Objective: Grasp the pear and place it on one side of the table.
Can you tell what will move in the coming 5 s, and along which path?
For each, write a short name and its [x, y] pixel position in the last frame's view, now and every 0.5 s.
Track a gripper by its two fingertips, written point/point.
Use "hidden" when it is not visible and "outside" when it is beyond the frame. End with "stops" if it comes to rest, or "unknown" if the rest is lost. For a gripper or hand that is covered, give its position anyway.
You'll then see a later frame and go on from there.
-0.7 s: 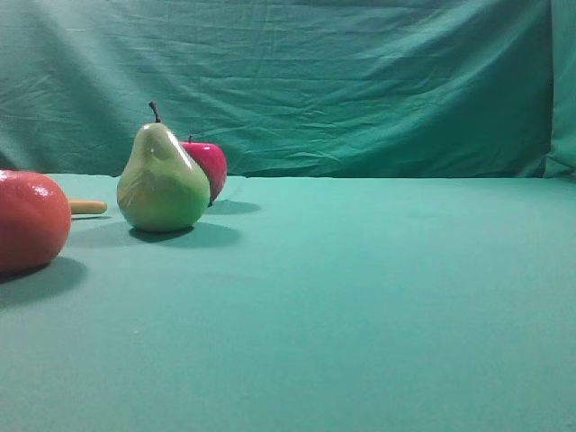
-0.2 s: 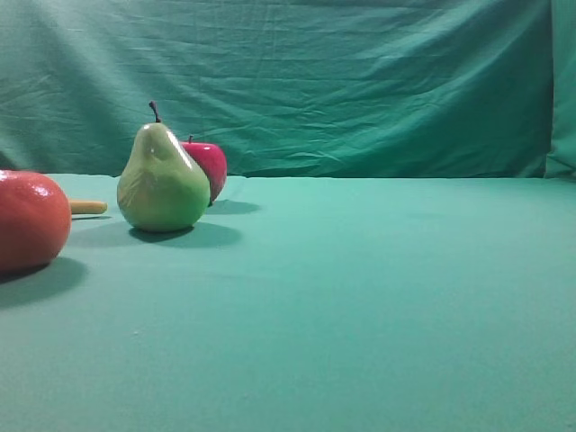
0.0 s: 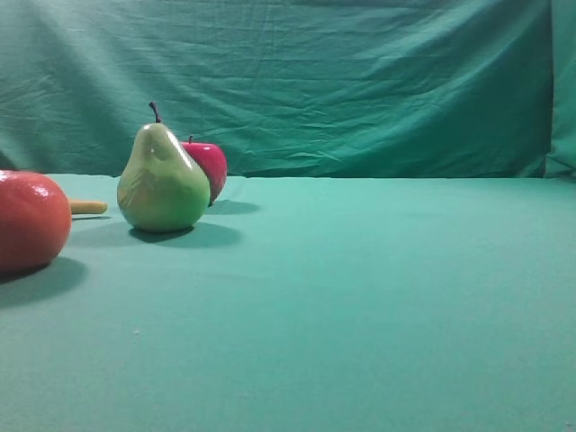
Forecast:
green pear: [164, 180] [164, 180] [164, 180] [164, 180] [164, 180] [164, 180] [164, 180] [178, 158] [281, 64] [522, 81] [552, 170]
black robot gripper: outside outside outside outside outside [229, 78]/[259, 80] [119, 122]/[222, 122] [121, 184]/[220, 162] [235, 88]/[319, 72] [474, 111]/[562, 83] [505, 202]/[574, 179]

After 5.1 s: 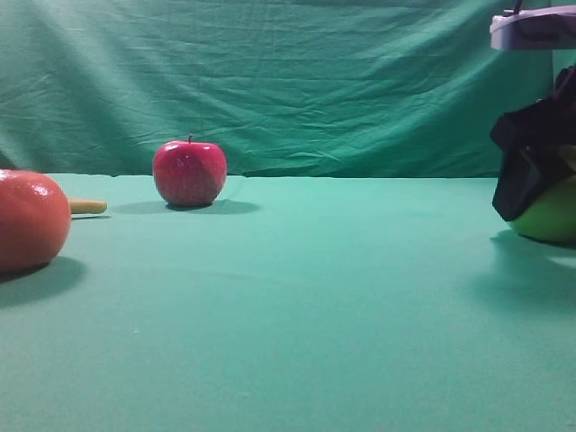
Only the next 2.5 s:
black robot gripper: [506, 219]/[574, 197] [499, 72]/[573, 69] outside outside outside outside

